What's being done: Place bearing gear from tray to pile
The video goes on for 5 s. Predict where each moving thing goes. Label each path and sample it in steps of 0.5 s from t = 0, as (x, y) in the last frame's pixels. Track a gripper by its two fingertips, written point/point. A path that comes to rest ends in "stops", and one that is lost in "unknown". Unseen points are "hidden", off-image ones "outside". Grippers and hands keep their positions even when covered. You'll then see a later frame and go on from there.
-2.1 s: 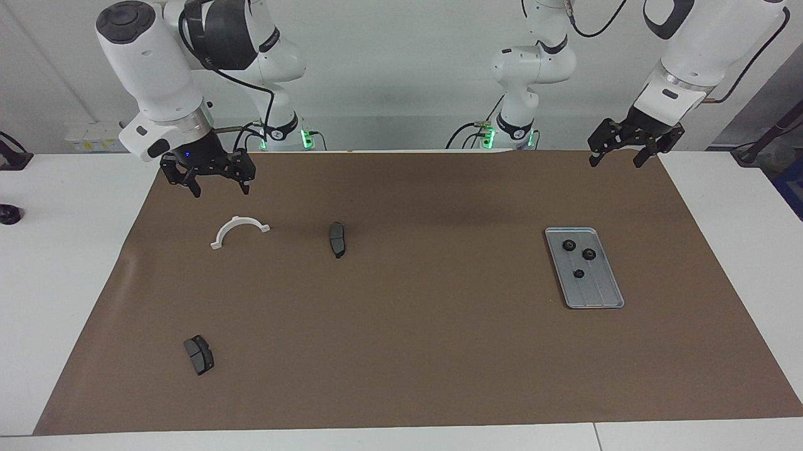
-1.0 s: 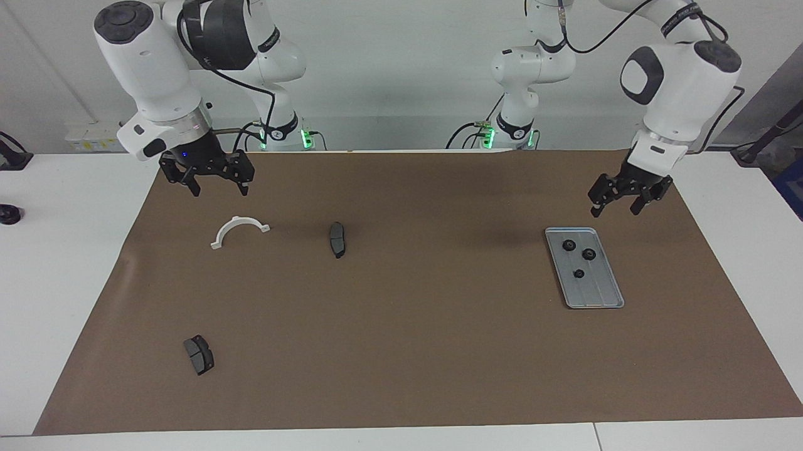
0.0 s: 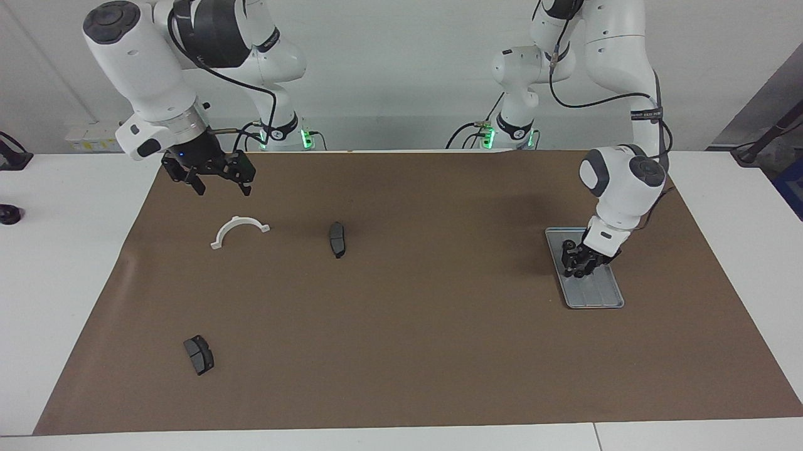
small black bearing gear: (578, 273) (578, 273) (578, 273) (580, 272) (568, 269) (471, 266) (421, 275) (410, 281) stops
robot's left gripper: (570, 275)/(589, 272) (572, 275)/(587, 273) (573, 276)/(588, 275) (578, 276)/(586, 276) (579, 265)/(588, 264) (466, 264)/(474, 261) (416, 283)/(423, 280) (411, 285)/(431, 275) (504, 270)/(523, 247) (584, 267)/(596, 240) (597, 268)/(603, 244)
robot's right gripper: (203, 192)/(245, 192) (203, 192)/(245, 192) (203, 192)/(246, 192) (204, 192)/(247, 192) (202, 192)/(245, 192) (201, 192)/(244, 192) (201, 192)/(244, 192) (202, 193)/(245, 192) (205, 193)/(248, 191) (246, 204)/(289, 202) (339, 244)/(380, 243)

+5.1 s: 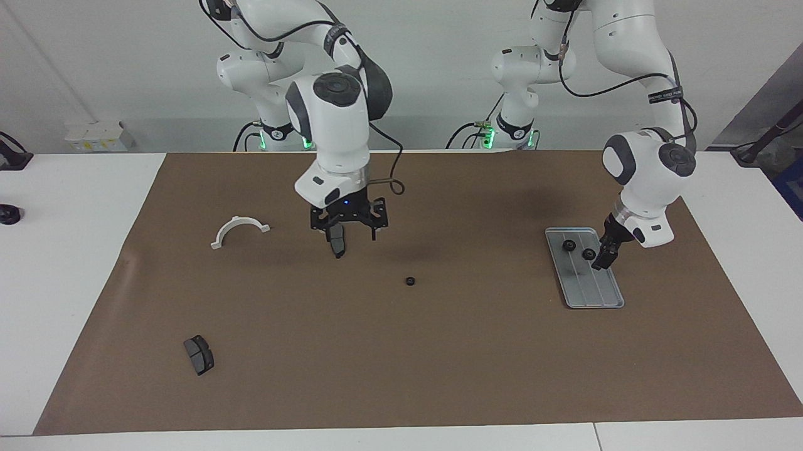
small black bearing gear: (410, 281) (410, 281) (410, 281) (410, 281) (410, 281) (410, 281) (401, 286) (366, 302) (298, 321) (228, 319) (218, 305)
black bearing gear: (588, 254) (588, 254) (589, 254) (610, 254) (610, 251) (603, 249) (565, 246) (502, 249) (439, 265) (410, 285) (410, 286)
robot's left gripper: (595, 267)/(600, 247) (590, 266)/(595, 248) (590, 263)/(593, 254) (611, 259)/(615, 250) (607, 254)/(611, 245) (611, 253)/(616, 243) (569, 246)/(577, 238) (494, 255)/(504, 249) (422, 275)/(431, 270) (407, 290)/(416, 285) (419, 289)/(441, 271)
robot's right gripper: (353, 251)/(393, 250) (395, 279)/(431, 279) (393, 281)/(427, 281) (397, 282)/(417, 282) (401, 281)/(415, 281) (403, 280)/(414, 280) (402, 281)/(411, 281) (359, 304)/(368, 305) (274, 322)/(283, 323) (221, 314)/(230, 317) (211, 298)/(219, 301)

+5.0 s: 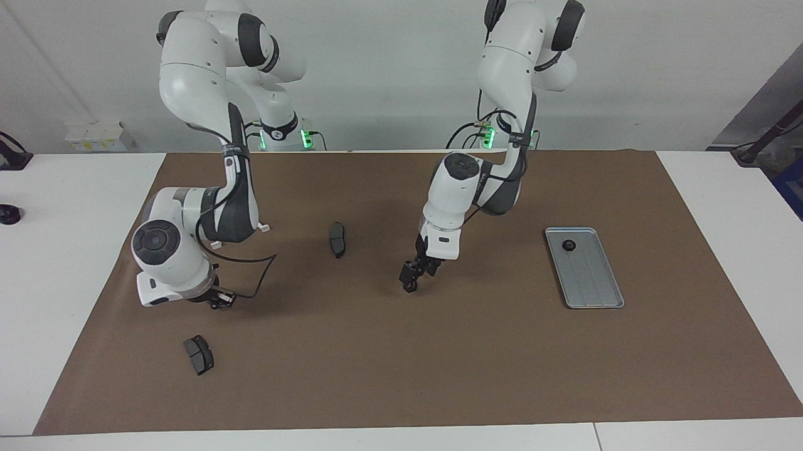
black bearing gear: (410, 286) (410, 286) (410, 286) (410, 286) (410, 286) (410, 286) (410, 286) (409, 286) (407, 286) (347, 312) (276, 337)
black bearing gear: (568, 246) (568, 246) (568, 246) (568, 246) (568, 246) (568, 246) (568, 246) (577, 244) (590, 241) (549, 236) (468, 249)
robot's left gripper: (424, 288)/(446, 269) (543, 258)/(559, 233) (583, 260)/(595, 237) (569, 254)/(580, 233) (567, 253)/(578, 238) (566, 253)/(578, 241) (567, 255)/(577, 245) (573, 253)/(580, 247) (603, 236)/(613, 230) (557, 230)/(569, 225) (451, 255)/(462, 250)
robot's right gripper: (210, 297)/(219, 300) (207, 287)/(223, 294) (219, 285)/(252, 296) (309, 303)/(349, 304) (366, 300)/(403, 297) (393, 296)/(426, 292) (399, 289)/(424, 287) (401, 289)/(415, 288) (391, 294)/(404, 294) (324, 325)/(338, 325) (250, 342)/(265, 343)

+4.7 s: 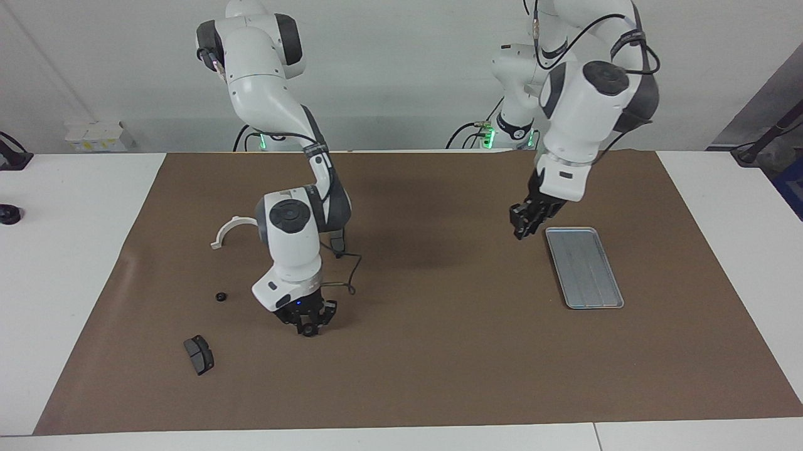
black bearing gear: (309, 330) (262, 340) (243, 345) stops
black bearing gear: (519, 234) (445, 255) (410, 274) (406, 279) (406, 279) (406, 279) (406, 279) (405, 282) (401, 285) (397, 287) (385, 293)
robot's left gripper: (524, 237)/(535, 232) (430, 262)/(441, 257) (402, 285)/(412, 280) (407, 289)/(431, 276) (501, 258)/(531, 246) (573, 228)/(609, 227) (583, 187)/(625, 187) (585, 174)/(627, 174) stops
robot's right gripper: (302, 331)/(316, 331) (239, 344)/(253, 346) (229, 344)/(253, 347) (252, 344)/(281, 346) (346, 325)/(374, 323) (399, 292)/(425, 289) (393, 275)/(414, 274) (397, 279)/(409, 278) (392, 283)/(409, 282) (388, 288)/(403, 287) (379, 294)/(392, 293)

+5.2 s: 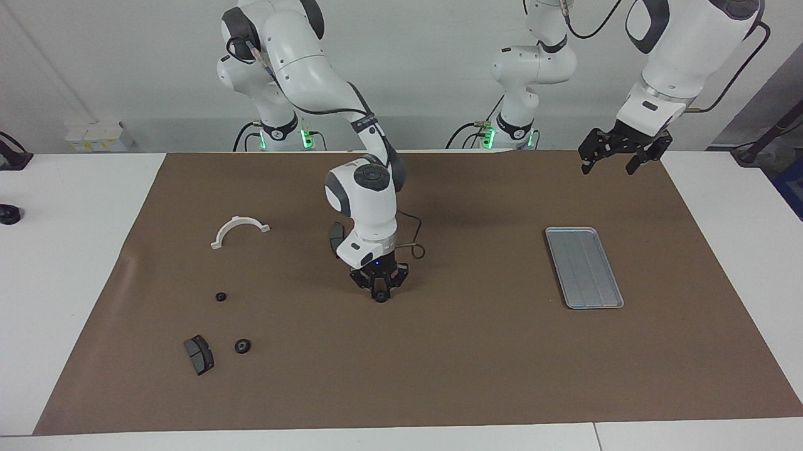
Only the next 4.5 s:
black bearing gear: (380, 296) (367, 302) (292, 324) (252, 331) (258, 326) (269, 320) (276, 318) (282, 316) stops
robot's right gripper: (374, 297)/(387, 296) (334, 313)/(348, 313) (267, 327)/(281, 329) (244, 329)/(257, 331) (249, 324)/(262, 328) (270, 314)/(282, 319) (277, 310)/(294, 316) (256, 286)/(280, 295) (231, 243)/(258, 250) (205, 200)/(251, 203)

